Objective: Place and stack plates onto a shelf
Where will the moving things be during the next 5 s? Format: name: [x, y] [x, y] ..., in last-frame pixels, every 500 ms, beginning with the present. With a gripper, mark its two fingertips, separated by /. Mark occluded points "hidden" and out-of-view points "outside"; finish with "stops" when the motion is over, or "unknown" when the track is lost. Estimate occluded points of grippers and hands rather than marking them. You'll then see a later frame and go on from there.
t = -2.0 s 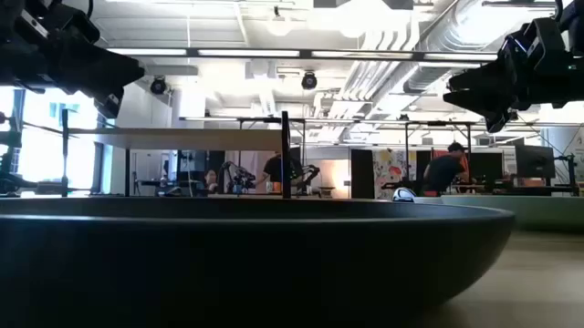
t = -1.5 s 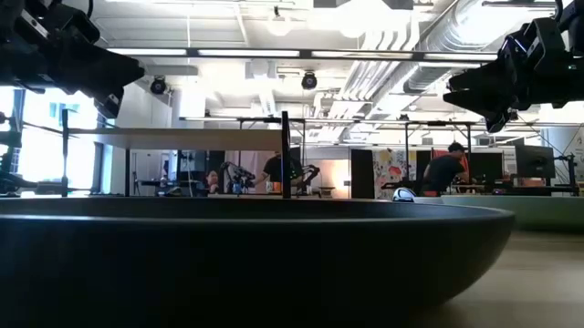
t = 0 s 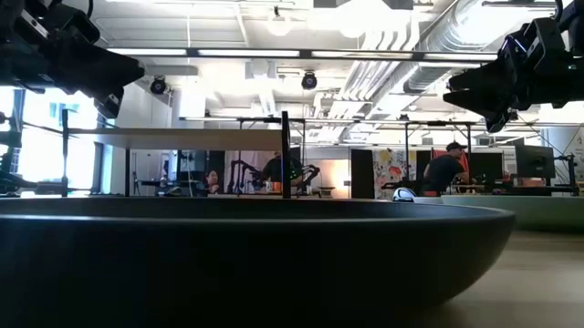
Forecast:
robot's left gripper: [142, 72]/[137, 66] [142, 72]/[137, 66] [143, 71]/[138, 65] [146, 69]/[142, 63] [155, 58]/[153, 52] [156, 57]/[155, 51] [156, 62]/[156, 56] [137, 2]/outside outside outside outside
robot's right gripper: [449, 83]/[444, 97] [449, 83]/[444, 97] [449, 83]/[444, 97] [449, 83]/[444, 97] [449, 83]/[444, 97] [447, 83]/[444, 99] [446, 80]/[443, 96] outside/[461, 7] outside/[440, 2] [407, 34]/[415, 39] [411, 97]/[421, 99]

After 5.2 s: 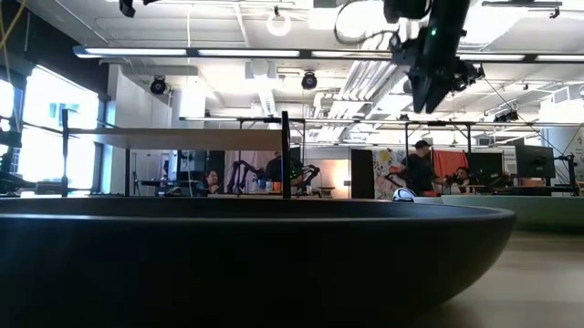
white plate: [464, 208] [464, 208] [464, 208] [464, 208] [464, 208] [465, 207] [461, 200] [442, 172] [409, 133] [379, 98] [365, 84]
robot's left gripper: outside outside outside outside outside outside outside [196, 0]/outside [196, 9]/[198, 5] [196, 15]/[198, 11] [202, 24]/[204, 20]
robot's right gripper: [417, 115]/[427, 115] [429, 162]/[439, 160] [436, 193]/[445, 190] [437, 203]/[443, 199] [440, 215]/[445, 210] [444, 212]/[445, 212] [445, 201]/[445, 201] [416, 163]/[416, 163] [387, 121]/[387, 121] [364, 81]/[364, 81] [356, 68]/[356, 68]

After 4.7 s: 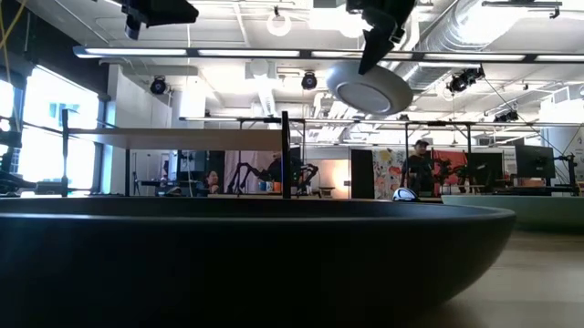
white plate: [370, 87] [361, 81] [355, 78] [318, 46] [304, 32] [314, 48] [315, 56] [304, 50] [310, 56] stops
robot's left gripper: [197, 19]/[199, 15] [206, 27]/[208, 22] [203, 36]/[209, 21] [205, 28]/[209, 14] [218, 32]/[223, 17] [218, 23]/[222, 6] [194, 28]/[200, 14] [194, 53]/[201, 40] [222, 65]/[229, 52] [239, 75]/[247, 61] [248, 83]/[256, 70]
robot's right gripper: [359, 73]/[359, 73] [355, 67]/[355, 67] [354, 64]/[354, 64] [337, 37]/[337, 37] [335, 23]/[335, 23] [349, 36]/[349, 36] [343, 31]/[343, 31] [335, 33]/[335, 33] [350, 42]/[350, 42] stops

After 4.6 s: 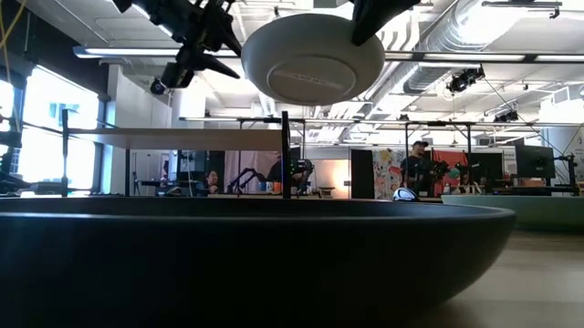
white plate: [313, 59] [311, 57] [309, 55] [308, 53] [304, 52] [300, 53] [295, 55] [270, 59] [251, 71] [232, 75] [241, 106]
robot's left gripper: [240, 78]/[248, 65] [248, 85]/[257, 71] [250, 83]/[255, 75] [252, 81]/[254, 78] [251, 81]/[252, 78] [252, 81]/[252, 81] [246, 82]/[246, 82] [225, 84]/[225, 84] [212, 87]/[212, 87] [194, 84]/[194, 84] [200, 112]/[201, 112]
robot's right gripper: [353, 45]/[353, 45] [352, 46]/[352, 46] [345, 41]/[345, 41] [342, 42]/[342, 42] [345, 41]/[339, 40] [347, 41]/[336, 39] [351, 42]/[344, 40] [355, 22]/[354, 24] [353, 30]/[352, 31] [358, 57]/[358, 56] [362, 63]/[362, 62]

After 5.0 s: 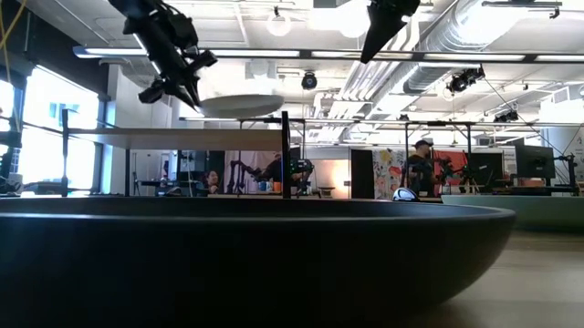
white plate: [241, 106] [239, 112] [238, 119] [236, 126] stops
robot's left gripper: [200, 112]/[201, 112] [191, 120]/[192, 120] [196, 125]/[197, 125] [195, 128]/[196, 128] [193, 129]/[197, 127] [191, 120]/[198, 116] [198, 79]/[203, 72] [193, 25]/[194, 14] [183, 12]/outside [180, 14]/[183, 2] [183, 22]/[186, 11]
robot's right gripper: [362, 63]/[362, 62] [363, 64]/[363, 62] [363, 64]/[363, 62] [366, 65]/[366, 64] [366, 65]/[366, 64] [366, 65]/[366, 64] [367, 61]/[367, 65] [358, 49]/[362, 58] [382, 58]/[391, 69] [446, 116]/[457, 121] [473, 160]/[481, 162]

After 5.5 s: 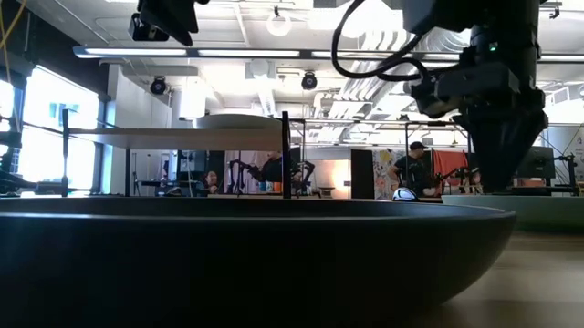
light green plate: [535, 212] [535, 212] [535, 212] [507, 169] [479, 125] [392, 72] [341, 50] [317, 49] [311, 48] [308, 47] [307, 46]
robot's left gripper: [190, 46]/[194, 36] [190, 50]/[195, 40] [190, 50]/[195, 40] [191, 50]/[195, 40] [190, 50]/[195, 40] [190, 50]/[197, 41] [189, 49]/[199, 41] [209, 39]/[219, 30] [221, 61]/[233, 52] [227, 76]/[239, 68] [233, 77]/[244, 69]
robot's right gripper: [490, 192]/[496, 193] [492, 208]/[497, 208] [499, 223]/[504, 222] [503, 184]/[503, 184] [447, 90]/[447, 90] [384, 15]/[384, 15] [375, 10]/[375, 10] [370, 27]/[370, 27] [371, 26]/[371, 26] [363, 29]/[363, 29] [362, 30]/[362, 30]

